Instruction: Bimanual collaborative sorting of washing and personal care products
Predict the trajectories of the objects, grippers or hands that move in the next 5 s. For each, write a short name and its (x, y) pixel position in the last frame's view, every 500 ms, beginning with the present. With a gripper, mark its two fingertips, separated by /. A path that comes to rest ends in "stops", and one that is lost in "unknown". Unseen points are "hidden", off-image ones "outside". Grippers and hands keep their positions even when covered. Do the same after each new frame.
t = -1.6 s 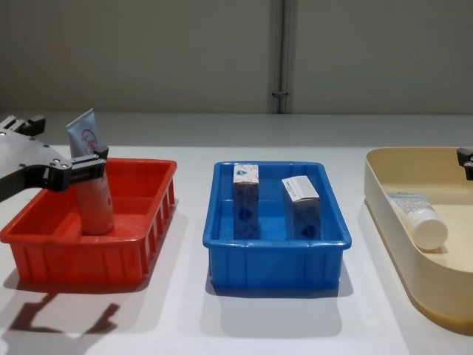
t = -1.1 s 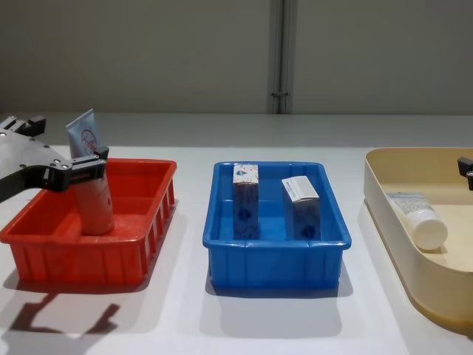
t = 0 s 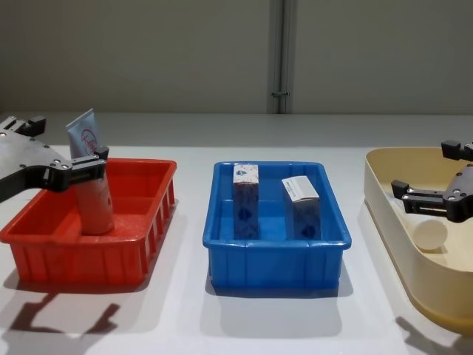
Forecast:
right gripper: (395, 188)/(445, 149) (364, 195)/(412, 156) (336, 202)/(382, 164) (319, 208)/(366, 172) (307, 213)/(357, 177) (297, 212)/(348, 180) (286, 211)/(337, 180) (282, 211)/(332, 181) (278, 214)/(327, 184) (274, 216)/(323, 187) (278, 213)/(319, 190)

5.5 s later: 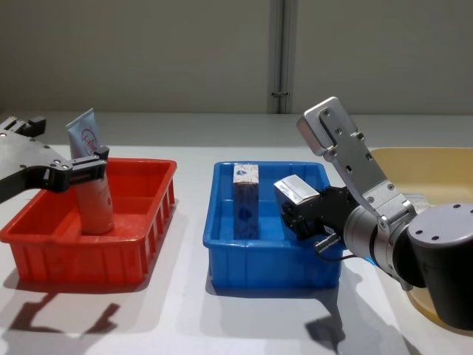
white patterned carton with label: (299, 213) (308, 187) (318, 162) (327, 136) (381, 134) (435, 132) (466, 156) (472, 193) (472, 214) (472, 223) (472, 229)
right gripper: (285, 209)/(314, 194) (295, 182)/(325, 167) (305, 154)/(335, 141) (314, 126)/(346, 114) (369, 123)/(399, 111) (424, 120)/(452, 108) (457, 143)/(472, 130) (467, 178)/(472, 164) (465, 199)/(472, 184) (459, 205)/(472, 189) (455, 205)/(472, 187)

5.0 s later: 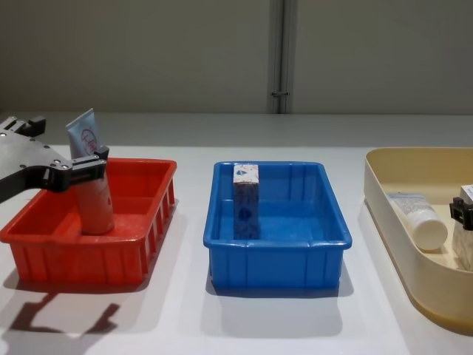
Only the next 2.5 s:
right gripper: (455, 205)/(472, 187) (447, 206)/(472, 180) (453, 198)/(472, 171) (466, 187)/(472, 159) (469, 175)/(472, 148) (469, 166)/(472, 138)

